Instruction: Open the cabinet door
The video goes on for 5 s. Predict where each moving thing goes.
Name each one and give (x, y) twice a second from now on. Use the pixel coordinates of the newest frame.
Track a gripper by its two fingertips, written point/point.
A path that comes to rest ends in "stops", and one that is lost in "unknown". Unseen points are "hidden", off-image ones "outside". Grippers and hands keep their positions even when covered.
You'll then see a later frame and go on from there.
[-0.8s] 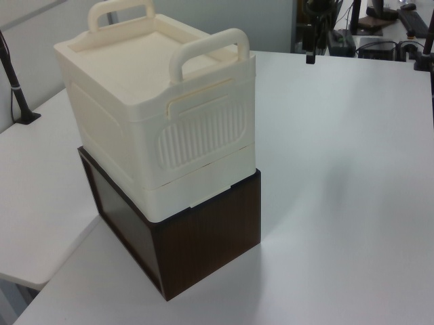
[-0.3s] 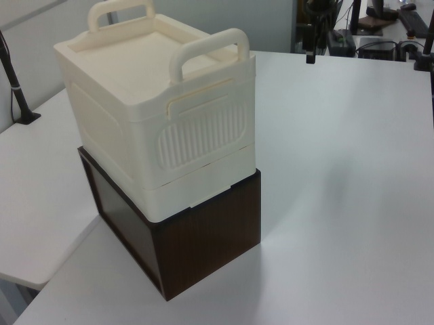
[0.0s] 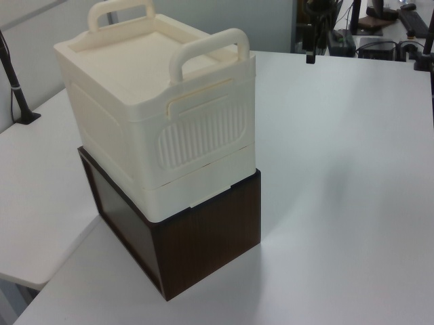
gripper: (322, 50)/(311, 64) (322, 50)/(311, 64) (314, 52)/(306, 67) (292, 62)/(289, 76) (277, 69)/(285, 83) (261, 78)/(277, 95) (247, 87)/(268, 105) (244, 92)/(263, 107) (238, 94)/(253, 105) (243, 101)/(247, 104) (247, 100)/(250, 102)

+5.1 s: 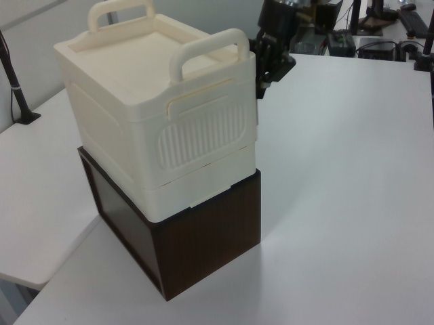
cream plastic cabinet door: (217, 89) (228, 80) (230, 75) (231, 72) (231, 72) (208, 59) (209, 57) (204, 56) (214, 58) stops
gripper: (253, 97)/(256, 99) (276, 67)/(290, 76) (285, 32)/(301, 41) (282, 29)/(304, 39) (276, 48)/(298, 58) (273, 41)/(284, 53) (267, 48)/(274, 62) (255, 60)/(262, 74) (269, 59)/(268, 74) (292, 56)/(285, 71) (320, 47)/(312, 61)

